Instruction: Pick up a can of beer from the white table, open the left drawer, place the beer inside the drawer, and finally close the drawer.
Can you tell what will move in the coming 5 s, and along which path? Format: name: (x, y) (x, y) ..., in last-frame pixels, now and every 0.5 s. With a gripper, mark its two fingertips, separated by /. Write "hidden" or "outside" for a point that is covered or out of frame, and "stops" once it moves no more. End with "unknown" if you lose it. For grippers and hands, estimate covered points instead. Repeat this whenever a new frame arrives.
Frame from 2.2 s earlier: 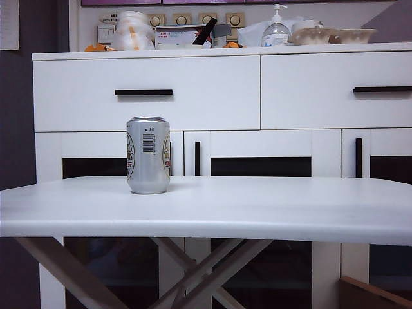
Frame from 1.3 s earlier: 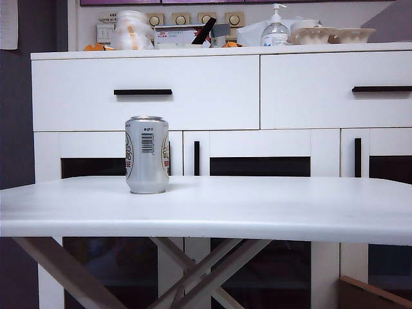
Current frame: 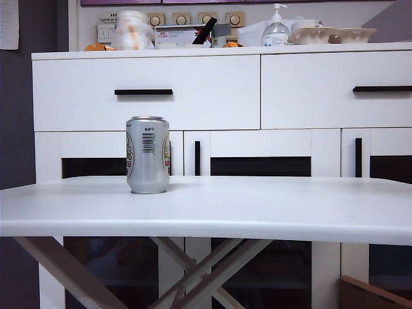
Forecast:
silver beer can: (148, 155) (148, 155) (148, 155) (148, 155) (147, 155) (143, 154) (145, 154) (163, 115) (202, 24) (228, 1) (232, 0)
right gripper: outside outside (126, 38)/(161, 55) (113, 85)/(151, 97) (111, 126)/(148, 131) (111, 150)/(145, 153) (113, 161)/(143, 161) (132, 120)/(157, 122) (160, 33)/(185, 39) outside outside

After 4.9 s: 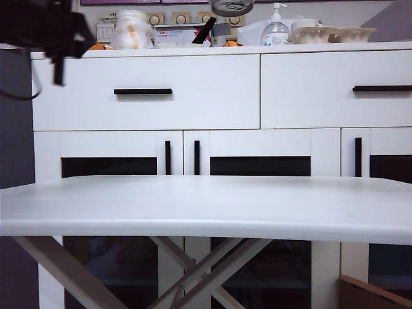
left gripper: (95, 41)/(95, 43) (116, 34)/(116, 36) (118, 61)/(120, 91) (125, 67)/(127, 96) (131, 71)/(132, 98) (141, 76)/(141, 102) (146, 84)/(146, 98) (148, 89)/(148, 93) (148, 89)/(147, 93) stops

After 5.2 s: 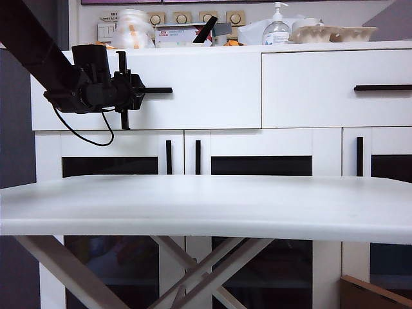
white drawer with black handle: (146, 91) (143, 88) (140, 84) (137, 80) (134, 75) (130, 70) (127, 63) (125, 59) stops
left gripper: (145, 88)/(145, 93) (141, 84)/(140, 90) (135, 80)/(134, 86) (127, 75)/(127, 82) (120, 70)/(119, 77) (110, 63)/(109, 72) (97, 56)/(96, 65) (90, 30)/(90, 67) (93, 10)/(94, 71) (94, 7)/(94, 66) (87, 0)/(83, 52)

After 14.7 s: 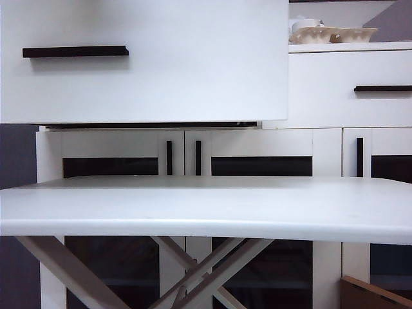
white drawer with black handle: (122, 57) (122, 57) (122, 57) (122, 57) (122, 57) (123, 59) (125, 61) (127, 64) (128, 66) (129, 68) (130, 70)
left gripper: outside outside (97, 20)/(93, 24) (106, 18)/(104, 22) (112, 11)/(110, 16) (113, 9)/(111, 14) (102, 16)/(100, 20) (86, 24)/(84, 27) (91, 34)/(89, 37) (98, 41)/(97, 44) (104, 44)/(102, 47)

